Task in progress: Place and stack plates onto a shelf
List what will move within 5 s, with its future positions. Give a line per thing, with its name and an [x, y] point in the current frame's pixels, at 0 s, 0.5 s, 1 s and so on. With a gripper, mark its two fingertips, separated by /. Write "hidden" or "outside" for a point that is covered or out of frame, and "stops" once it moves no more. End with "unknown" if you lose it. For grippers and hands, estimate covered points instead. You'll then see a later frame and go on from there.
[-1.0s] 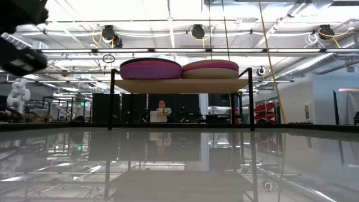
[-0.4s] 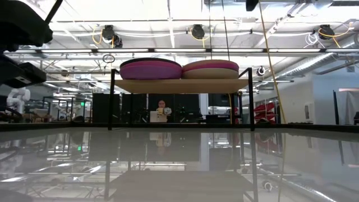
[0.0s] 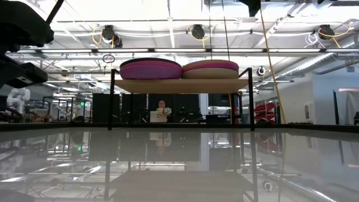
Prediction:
purple plate: hidden hidden hidden [52, 71] [134, 17] [145, 51] [149, 63] stops
robot's left gripper: outside outside outside [36, 87]/[35, 87] [134, 19]/[134, 18] [133, 60]/[134, 60] [130, 59]/[135, 55] outside [80, 14]/[79, 10] [93, 34]/[91, 31] [93, 35]/[91, 32]
robot's right gripper: outside outside outside outside outside outside outside outside [281, 21]/[275, 27] [280, 32]/[274, 38] [280, 35]/[274, 41]

